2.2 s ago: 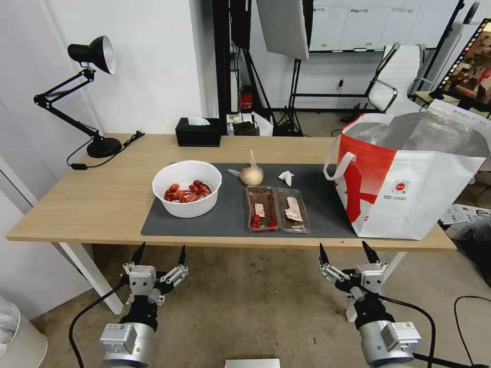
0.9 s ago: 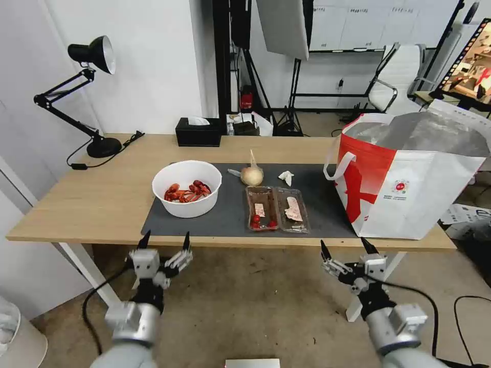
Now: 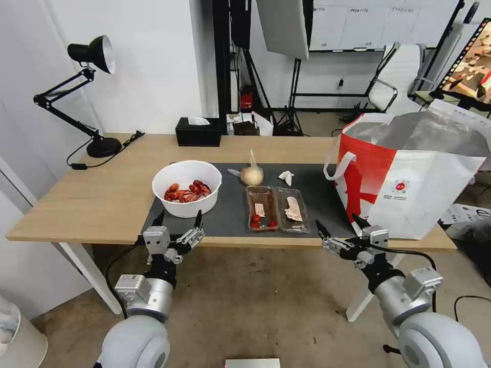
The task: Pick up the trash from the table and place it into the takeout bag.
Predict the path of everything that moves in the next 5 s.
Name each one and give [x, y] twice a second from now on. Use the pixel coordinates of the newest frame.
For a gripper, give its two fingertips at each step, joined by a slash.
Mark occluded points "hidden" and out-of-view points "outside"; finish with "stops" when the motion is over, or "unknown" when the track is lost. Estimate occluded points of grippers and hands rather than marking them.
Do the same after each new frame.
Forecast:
clear plastic clamshell box: [277, 209] [277, 209] [277, 209] [277, 209] [276, 209] [273, 206] [269, 203] [264, 202] [259, 205] stops
robot's left gripper: [162, 213]/[200, 211] [162, 212]/[200, 210] [154, 215]/[193, 213] [152, 216]/[191, 214] [153, 214]/[192, 212] [153, 217]/[192, 214] [153, 218]/[191, 215] [152, 219]/[190, 216] [149, 220]/[188, 217] [152, 219]/[190, 215] [177, 222]/[211, 218]
robot's right gripper: [354, 219]/[319, 225] [344, 212]/[310, 216] [311, 219]/[297, 193] [294, 235]/[280, 208] [296, 237]/[284, 209] [294, 235]/[283, 207] [294, 234]/[283, 207] [288, 201]/[276, 178] [269, 215]/[252, 193] [265, 151]/[244, 156] [255, 174]/[251, 178]

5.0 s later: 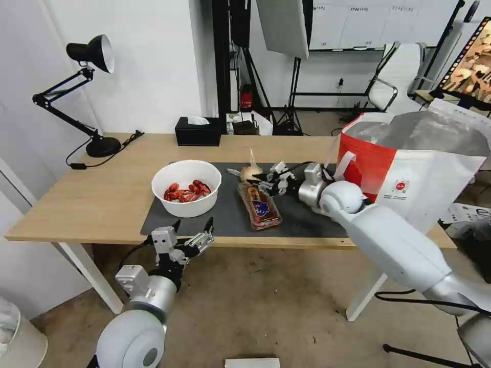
clear plastic clamshell box: [260, 205] [261, 206] [261, 206] [262, 206] [262, 206] [262, 206] [262, 206] [259, 205] [256, 183] [303, 146] [367, 107]
robot's left gripper: [176, 222]/[210, 218] [207, 224]/[236, 218] [221, 219]/[248, 213] [232, 221]/[257, 211] [235, 219]/[258, 207] [242, 221]/[266, 208] [248, 219]/[260, 212] [253, 213]/[253, 213] [251, 197]/[251, 197] [243, 124]/[243, 124] [355, 66]/[355, 66]
robot's right gripper: [256, 172]/[251, 177] [247, 189]/[247, 189] [248, 191]/[248, 191] [254, 190]/[254, 190] [254, 191]/[254, 191] [256, 191]/[256, 191] [257, 191]/[256, 191] [258, 192]/[258, 192] [287, 152]/[285, 152] [325, 201]/[304, 205] [319, 233]/[285, 241]

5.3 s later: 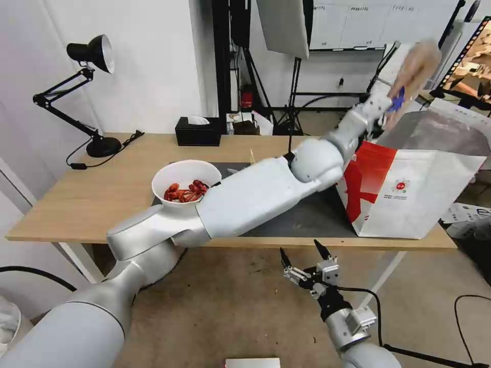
robot's left gripper: [386, 101]/[387, 102] [381, 107]/[388, 112] [341, 104]/[368, 120] [225, 152]/[259, 166] [165, 221]/[201, 229] [165, 230]/[201, 237] [166, 231]/[202, 239] [161, 232]/[197, 239] [165, 237]/[201, 244] stops
robot's right gripper: [316, 241]/[282, 249] [312, 245]/[279, 253] [319, 241]/[284, 248] [337, 236]/[300, 242] [368, 237]/[327, 242] [363, 248]/[325, 252] [329, 229]/[295, 234] [301, 179]/[271, 183] [309, 171]/[282, 167] [304, 175]/[279, 172] [299, 178]/[281, 176]

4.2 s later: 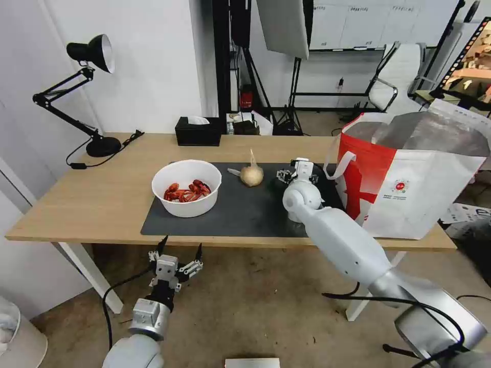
crumpled white tissue: [286, 177] [287, 177] [287, 176] [301, 158] [327, 122] hidden hidden hidden hidden hidden hidden
robot's left gripper: [166, 237]/[201, 245] [165, 238]/[201, 245] [167, 238]/[202, 245] [167, 237]/[203, 245] [165, 238]/[202, 245] [169, 238]/[205, 246] [171, 237]/[207, 244] [152, 239]/[192, 243] [152, 247]/[191, 251] [155, 253]/[193, 259] [154, 256]/[192, 262]
robot's right gripper: [311, 174]/[284, 170] [303, 178]/[278, 176] [297, 178]/[284, 177] [288, 165]/[287, 165] [348, 104]/[348, 104] [404, 113]/[398, 112] [419, 113]/[387, 110] [320, 155]/[286, 160] [322, 247]/[289, 258] stops

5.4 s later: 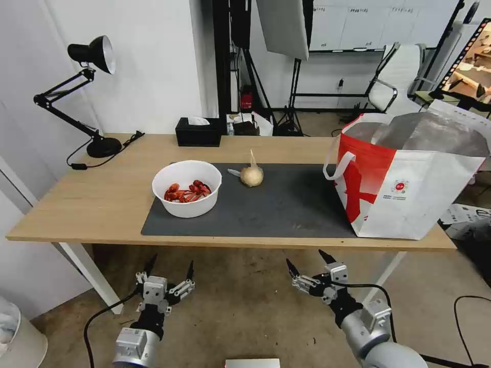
yellow onion: [252, 174] [252, 174] [252, 174] [252, 174] [252, 174] [252, 173] [258, 164] [301, 122] [384, 90] [425, 106] hidden
robot's left gripper: [155, 257]/[193, 262] [157, 256]/[194, 262] [167, 249]/[203, 257] [166, 250]/[202, 257] [161, 250]/[198, 257] [162, 249]/[198, 256] [164, 250]/[200, 257] [162, 251]/[199, 258] [155, 257]/[194, 261] stops
robot's right gripper: [321, 252]/[288, 260] [319, 250]/[286, 260] [314, 185]/[285, 190] [285, 164]/[259, 168] [267, 165]/[243, 171] [263, 175]/[241, 181] [257, 173]/[248, 175] [288, 132]/[285, 133] [387, 97]/[384, 97] [428, 116]/[407, 111] [438, 115]/[395, 107]

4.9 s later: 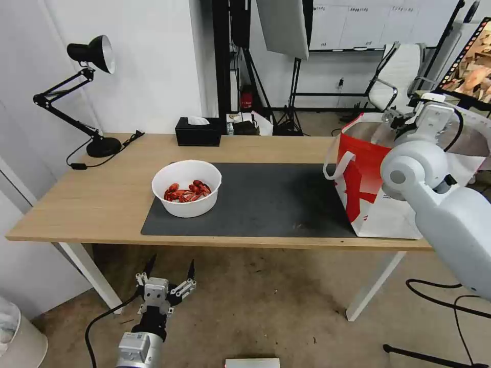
robot's left gripper: [154, 256]/[193, 261] [154, 253]/[194, 258] [146, 254]/[187, 258] [147, 256]/[187, 259] [147, 257]/[188, 260] [149, 256]/[189, 259] [120, 211]/[159, 204] [133, 195]/[163, 183] [142, 187]/[170, 177] [146, 193]/[172, 184] [155, 192]/[165, 188]
robot's right gripper: [437, 115]/[397, 107] [374, 103]/[337, 95] [331, 194]/[300, 208] [344, 235]/[312, 244] [337, 240]/[305, 249] stops

